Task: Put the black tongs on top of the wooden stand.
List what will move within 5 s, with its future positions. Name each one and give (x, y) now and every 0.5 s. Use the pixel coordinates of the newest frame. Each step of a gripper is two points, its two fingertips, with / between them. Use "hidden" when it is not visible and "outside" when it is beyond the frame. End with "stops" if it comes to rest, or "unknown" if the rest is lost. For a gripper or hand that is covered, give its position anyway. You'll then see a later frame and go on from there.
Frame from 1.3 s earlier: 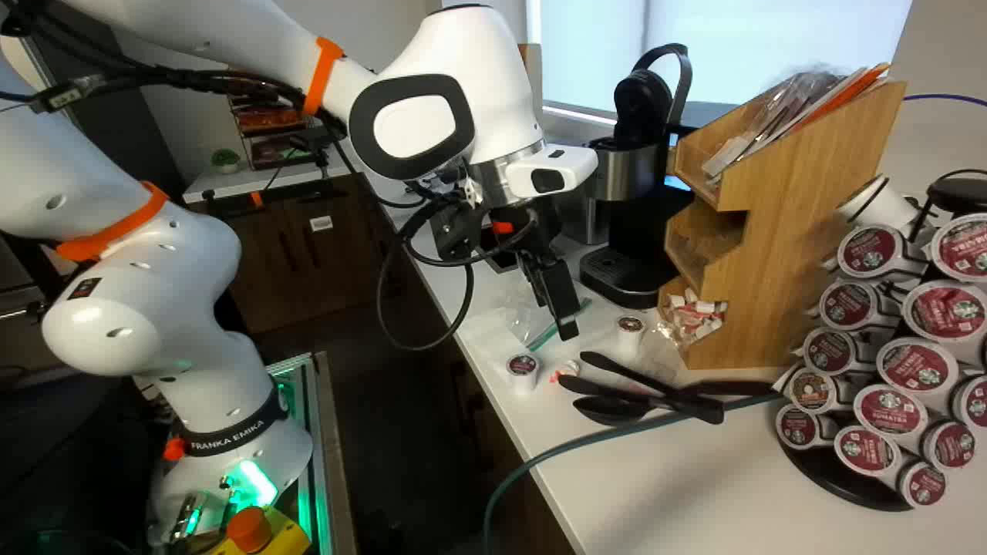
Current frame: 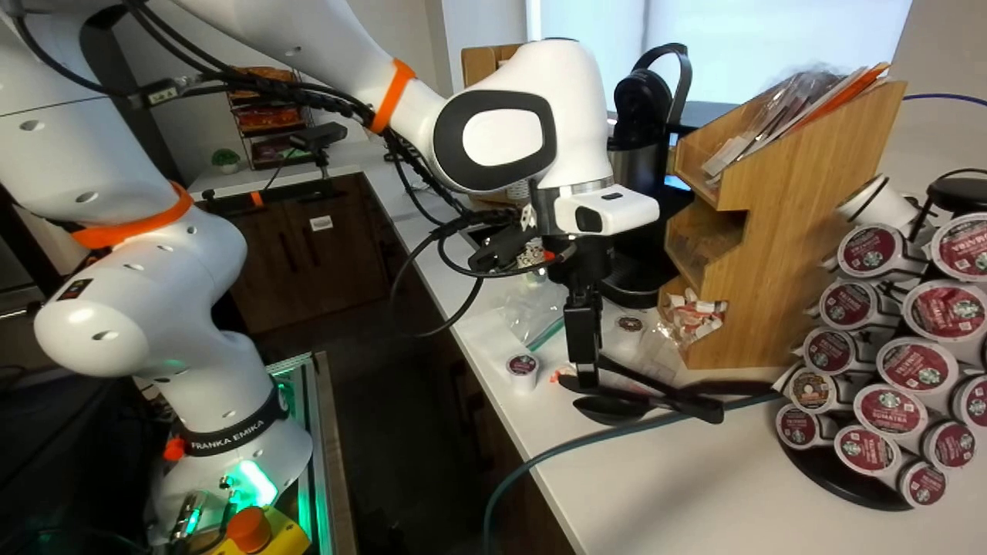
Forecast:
black tongs: (648, 390) (648, 390) (648, 390) (648, 390) (648, 391) (649, 391) (652, 363) (657, 286) (661, 207) (664, 149) (674, 37)
gripper: (591, 387)/(594, 351) (583, 400)/(609, 360) (589, 404)/(610, 365) (610, 398)/(618, 371) (611, 408)/(616, 387) (618, 400)/(619, 398) (624, 384)/(624, 381) (624, 317)/(624, 315) (631, 222)/(630, 221) (647, 158)/(646, 156) (693, 32)/(691, 32)

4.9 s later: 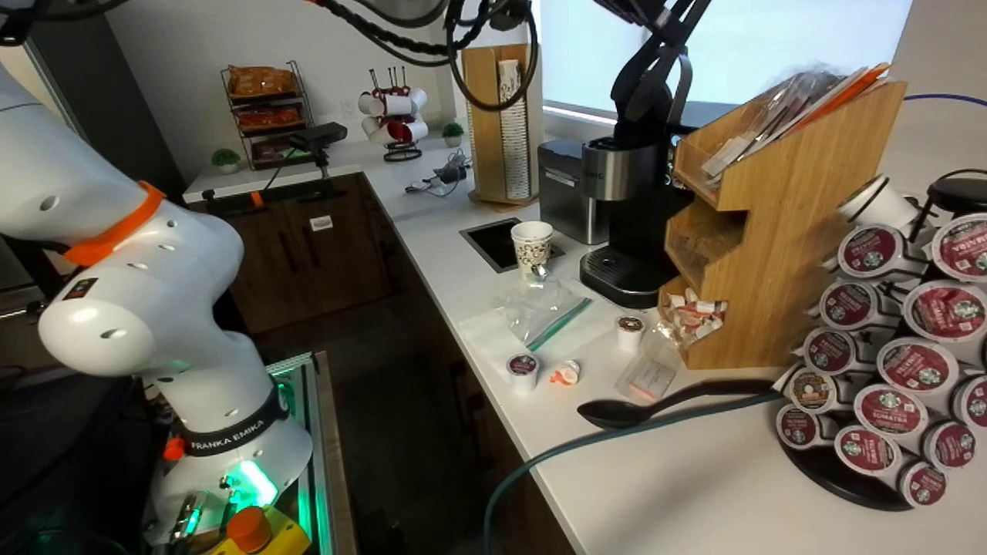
black tongs: (666, 40) (724, 30) (764, 21) (795, 34) (803, 43) (795, 54) (786, 63) (777, 69) (776, 83) (776, 98) (776, 106)
gripper: (681, 37)/(679, 37) (747, 23)/(745, 24) (779, 8)/(777, 9) (815, 32)/(813, 33) (826, 36)/(823, 37) (814, 52)/(811, 53) (791, 64)/(789, 65) (778, 80)/(776, 80) (773, 90)/(771, 90) (789, 81)/(767, 86) outside/(740, 17)

